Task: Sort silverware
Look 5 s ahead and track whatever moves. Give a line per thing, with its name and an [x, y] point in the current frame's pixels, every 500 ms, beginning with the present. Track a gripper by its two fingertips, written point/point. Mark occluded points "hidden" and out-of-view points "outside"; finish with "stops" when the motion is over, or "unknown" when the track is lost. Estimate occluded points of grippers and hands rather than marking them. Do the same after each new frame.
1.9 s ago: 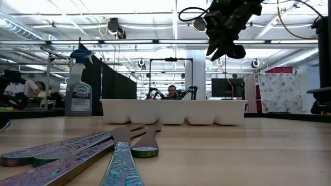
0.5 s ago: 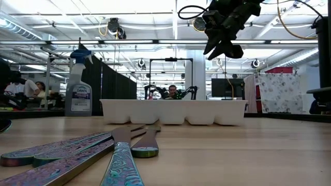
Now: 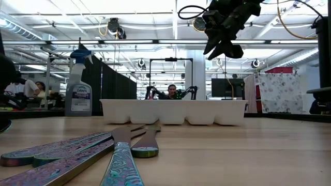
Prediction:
robot's left gripper: outside outside outside [50, 72]/[50, 72] [118, 65]/[118, 65] [148, 69]/[148, 69] [152, 99]/[152, 99] [149, 108]/[149, 108] [149, 109]/[153, 108] [149, 88]/[160, 84] [93, 51]/[105, 49]
robot's right gripper: [205, 55]/[208, 59] [204, 55]/[207, 59] [203, 54]/[206, 58] [199, 51]/[202, 56] [198, 51]/[201, 55] [196, 50]/[199, 54] stops

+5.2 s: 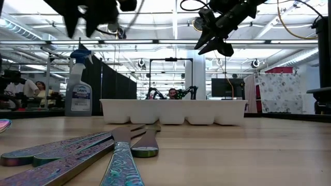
iridescent spoon: [4, 126] [4, 126] [4, 126] [4, 126] [4, 126] [5, 126] [7, 127] [11, 123] [19, 102] [46, 80] [97, 78]
robot's left gripper: [68, 37]/[84, 36] outside outside outside outside outside outside outside outside [43, 77]/[43, 77] [102, 79]/[102, 79]
robot's right gripper: [195, 49]/[198, 53] [195, 47]/[198, 52] [195, 46]/[197, 51] [195, 46]/[197, 51] [194, 46]/[197, 50] [194, 46]/[196, 50] [193, 45]/[195, 49] [193, 45]/[195, 49] [192, 44]/[194, 49] [191, 43]/[193, 48] [190, 42]/[192, 47]

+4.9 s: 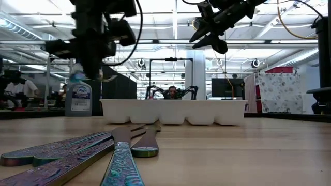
iridescent spoon: [91, 78] [122, 78] [147, 91] hidden hidden hidden hidden hidden hidden hidden hidden
robot's left gripper: [94, 80]/[94, 80] [123, 79]/[123, 79] [146, 91]/[146, 91] [152, 104]/[152, 104] [150, 108]/[150, 108] [152, 105]/[159, 101] [147, 89]/[156, 84] [141, 49]/[146, 44] [119, 22]/[119, 21] [93, 12]/[94, 12] [96, 1]/[97, 0]
robot's right gripper: [190, 43]/[192, 47] [189, 42]/[192, 47] [189, 42]/[191, 46] [189, 42]/[191, 46] [189, 42]/[191, 46] [189, 41]/[191, 46] [190, 44]/[193, 48] [188, 25]/[190, 35] [170, 0]/[177, 19] outside/[159, 22] [161, 2]/[166, 22]

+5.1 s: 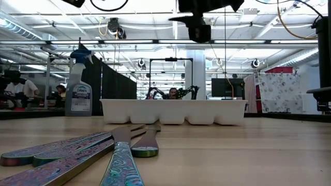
iridescent knife: [83, 147] [83, 147] [83, 147] [83, 147] [83, 147] [83, 147] [83, 147] [83, 147] [83, 147] [78, 146] [73, 144]
iridescent knife: [74, 162] [74, 162] [74, 162] [74, 162] [74, 162] [74, 162] [74, 162] [74, 162] [74, 162] [70, 158] [66, 153]
iridescent patterned utensil: [122, 160] [122, 160] [122, 160] [122, 160] [122, 160] [122, 160] [122, 160] [122, 160] [122, 160] [85, 159] [39, 158]
iridescent knife: [147, 143] [147, 143] [147, 143] [147, 143] [147, 143] [147, 143] [147, 143] [147, 143] [147, 143] [131, 145] [110, 148]
robot's left gripper: outside [130, 29]/[131, 28] [140, 45]/[140, 44] [101, 33]/[117, 26] [105, 69]/[157, 47] [163, 63]/[223, 20] [183, 94]/[226, 66] [180, 130]/[223, 110] [180, 142]/[210, 130] [124, 153]/[157, 143] [92, 104]/[126, 92]
robot's right gripper: outside/[170, 18] [202, 25]/[203, 37] [207, 31]/[210, 42] [216, 26]/[217, 36] [231, 19]/[228, 30] [229, 18]/[228, 30] [215, 10]/[215, 22] [216, 3]/[215, 16] stops

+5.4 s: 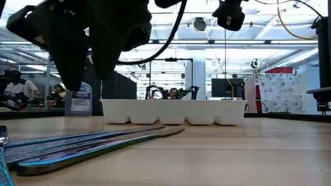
iridescent knife: [68, 143] [68, 143] [68, 143] [68, 143] [64, 143] [65, 143] [70, 142] [74, 142] stops
robot's left gripper: [70, 89]/[97, 78] [58, 109]/[102, 107] [56, 126]/[99, 127] [59, 131]/[104, 129] [38, 147]/[75, 155] [33, 149]/[51, 156] [38, 160]/[49, 164] [37, 148]/[40, 148] [52, 123]/[54, 123] [42, 123]/[64, 123] [52, 139]/[76, 145]

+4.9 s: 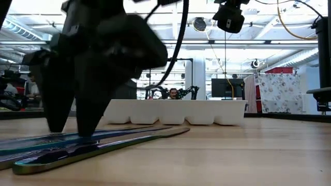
iridescent knife: [74, 141] [77, 140] [81, 139] stops
robot's left gripper: [53, 135]/[79, 140] [64, 139]/[78, 143] [81, 130]/[87, 130] [87, 121]/[90, 121] [83, 137]/[86, 138] [82, 128]/[95, 131] [87, 135]/[95, 138] [93, 140]/[96, 141] [90, 136]/[91, 136] [88, 125]/[89, 125] [95, 112]/[98, 112]
robot's right gripper: [216, 5]/[215, 18] [215, 5]/[214, 18] [215, 5]/[214, 18] [215, 5]/[214, 18] [215, 5]/[214, 18] [215, 5]/[214, 18] [215, 5]/[214, 18] [215, 5]/[214, 18] [213, 4]/[211, 16] [210, 1]/[208, 14] [210, 1]/[208, 14]

